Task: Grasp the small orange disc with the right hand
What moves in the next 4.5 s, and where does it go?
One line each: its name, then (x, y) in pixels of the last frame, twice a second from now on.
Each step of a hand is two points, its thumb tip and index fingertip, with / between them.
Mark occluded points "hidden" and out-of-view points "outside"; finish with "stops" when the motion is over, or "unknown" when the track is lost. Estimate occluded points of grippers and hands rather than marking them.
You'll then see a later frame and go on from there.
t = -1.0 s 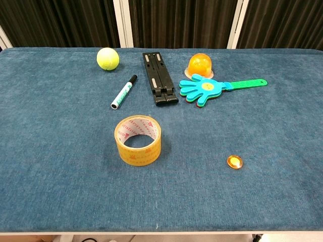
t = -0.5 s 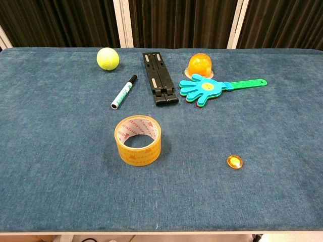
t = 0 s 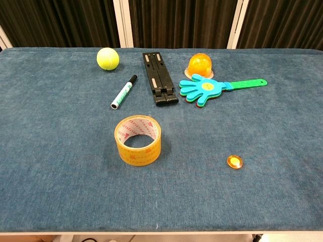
small orange disc: (235, 162) (235, 162) (235, 162) (235, 162) (235, 162) (235, 162) (235, 162) (235, 148) (219, 81) (203, 13)
right robot hand: outside (299, 132)/(262, 78) (255, 160)/(218, 119) (256, 176)/(223, 143) (249, 174)/(224, 149) (243, 171)/(226, 154) (241, 170)/(228, 156) (235, 156)/(227, 144) (218, 88)/(210, 79) (200, 20)/(194, 13)

